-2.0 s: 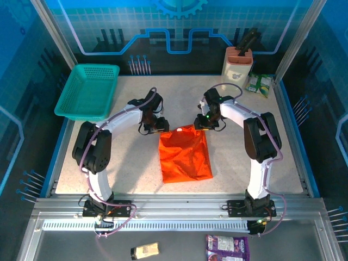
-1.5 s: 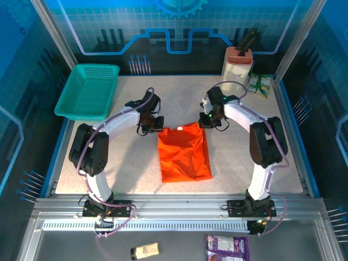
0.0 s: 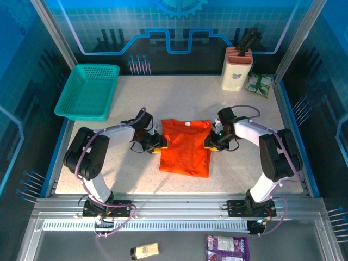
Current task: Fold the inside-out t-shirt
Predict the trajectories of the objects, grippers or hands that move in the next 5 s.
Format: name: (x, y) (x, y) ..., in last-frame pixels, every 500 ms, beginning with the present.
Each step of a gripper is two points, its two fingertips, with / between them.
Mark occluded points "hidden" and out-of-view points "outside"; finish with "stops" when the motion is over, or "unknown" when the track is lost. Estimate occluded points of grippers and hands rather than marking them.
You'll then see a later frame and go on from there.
orange t-shirt: (185, 147) (187, 148) (189, 149) (191, 153) (191, 153) (191, 153) (192, 155) (192, 156) stops
robot's left gripper: (161, 150)/(167, 147) (163, 151)/(165, 150) (165, 149)/(165, 149) (162, 151)/(165, 149) (185, 143)/(185, 143) (187, 149)/(187, 149) (186, 149)/(186, 149) (185, 149)/(185, 149) (186, 142)/(187, 142) (181, 178)/(181, 178) (183, 177)/(183, 177)
robot's right gripper: (205, 147)/(210, 149) (205, 150)/(206, 150) (212, 155)/(212, 156) (214, 156)/(219, 157) (209, 170)/(214, 171) (211, 175)/(215, 176) (211, 175)/(211, 175) (215, 184)/(215, 184) (213, 170)/(218, 171) (214, 141)/(219, 143) (216, 140)/(222, 142)

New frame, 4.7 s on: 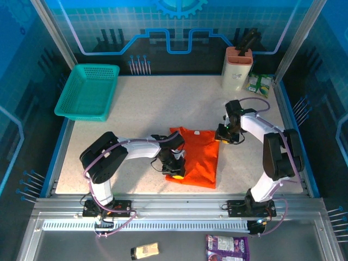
orange t-shirt: (193, 158) (193, 157) (192, 157) (192, 157) (195, 154) (202, 148) stops
robot's left gripper: (182, 178)/(183, 178) (183, 177)/(183, 177) (182, 177)/(183, 177) (182, 177)/(183, 177) (180, 164)/(184, 163) (164, 139)/(169, 137) (172, 133)/(176, 131) (184, 128)/(184, 128) (174, 130)/(181, 127) (173, 131)/(180, 129) (187, 127)/(187, 127)
robot's right gripper: (217, 140)/(222, 141) (215, 139)/(221, 141) (214, 139)/(219, 140) (215, 139)/(216, 139) (217, 135)/(218, 135) (220, 125)/(220, 125) stops

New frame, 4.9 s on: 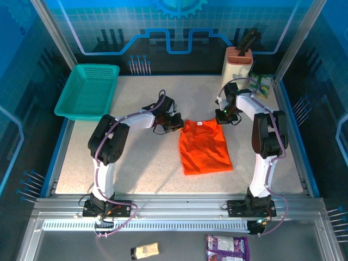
orange t-shirt: (204, 147) (204, 147) (204, 147) (204, 147) (204, 147) (205, 147) (204, 139) (200, 115) (195, 87) (190, 87) (189, 108)
robot's left gripper: (183, 127)/(183, 127) (189, 125)/(189, 125) (178, 129)/(181, 128) (177, 128)/(182, 126) (178, 129)/(181, 128) (183, 129)/(184, 129) (180, 122)/(180, 122) (179, 98)/(179, 98) (173, 70)/(174, 70) (173, 64)/(173, 64) (167, 102)/(167, 102)
robot's right gripper: (218, 124)/(219, 124) (218, 124)/(219, 124) (219, 124)/(219, 124) (219, 124)/(219, 124) (219, 125)/(219, 125) (219, 125)/(219, 125) (222, 118)/(222, 118) (224, 95)/(224, 95) (217, 72)/(217, 72) (212, 70)/(212, 69) (211, 107)/(211, 107)

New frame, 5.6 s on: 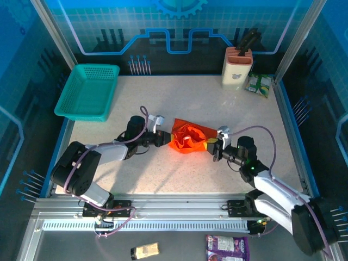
orange t-shirt: (192, 136) (191, 141) (192, 135) (192, 128) (192, 125) (188, 131) (185, 136) (182, 135) (182, 135) (181, 135) (187, 144)
robot's left gripper: (174, 136)/(174, 136) (170, 141)/(170, 141) (175, 124)/(175, 124) (175, 116)/(175, 116) (173, 114)/(173, 114) (166, 129)/(167, 129) (161, 132)/(161, 132) (155, 136)/(159, 134) (154, 120)/(161, 118) (165, 128)/(171, 125) (173, 155)/(178, 152)
robot's right gripper: (205, 141)/(205, 141) (213, 150)/(213, 150) (216, 139)/(217, 139) (213, 127)/(213, 127) (215, 124)/(215, 125) (212, 130)/(212, 130) (208, 128)/(208, 128) (204, 126)/(209, 128) (198, 139)/(204, 140) (190, 141)/(199, 145) (199, 119)/(207, 124)

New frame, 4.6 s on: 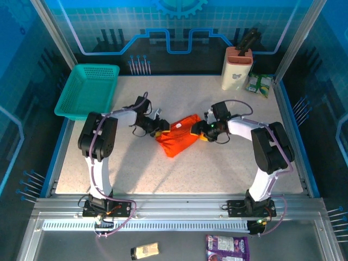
orange t-shirt: (181, 135) (189, 147) (190, 146) (191, 146) (191, 146) (191, 146) (191, 146) (191, 146) (191, 146) (190, 146) (189, 147)
robot's left gripper: (164, 134)/(170, 131) (176, 159)/(181, 155) (164, 143)/(171, 140) (171, 154)/(177, 150) (172, 155)/(177, 153) (161, 148)/(164, 146) (162, 149)/(164, 147) (162, 150)/(165, 148) (170, 150)/(172, 148) (175, 151)/(175, 151) (174, 151)/(175, 151)
robot's right gripper: (191, 133)/(200, 138) (201, 122)/(209, 126) (199, 138)/(209, 140) (193, 133)/(202, 136) (197, 129)/(205, 129) (179, 147)/(187, 144) (180, 149)/(188, 145) (183, 149)/(186, 147) (185, 144)/(186, 143) (183, 144)/(183, 144) (179, 148)/(180, 148)

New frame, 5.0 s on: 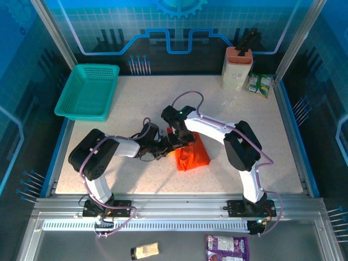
orange t-shirt: (189, 147) (189, 147) (189, 147) (187, 147) (185, 148) (190, 157) (190, 168) (191, 166) (195, 160) (198, 156) (198, 157)
robot's left gripper: (175, 151)/(175, 151) (169, 136)/(169, 135) (179, 129)/(179, 129) (186, 125)/(186, 125) (185, 122)/(186, 122) (184, 160)/(184, 160) (168, 140)/(169, 140) (184, 164)/(184, 164) (177, 164)/(177, 164) (184, 148)/(185, 148) (186, 148)/(187, 148)
robot's right gripper: (179, 148)/(180, 147) (177, 143)/(185, 142) (191, 159)/(192, 159) (177, 163)/(179, 163) (183, 126)/(185, 127) (201, 140)/(202, 140) (199, 157)/(201, 158) (198, 148)/(199, 149) (212, 137)/(215, 139) (192, 150)/(197, 153) (193, 153)/(197, 156)

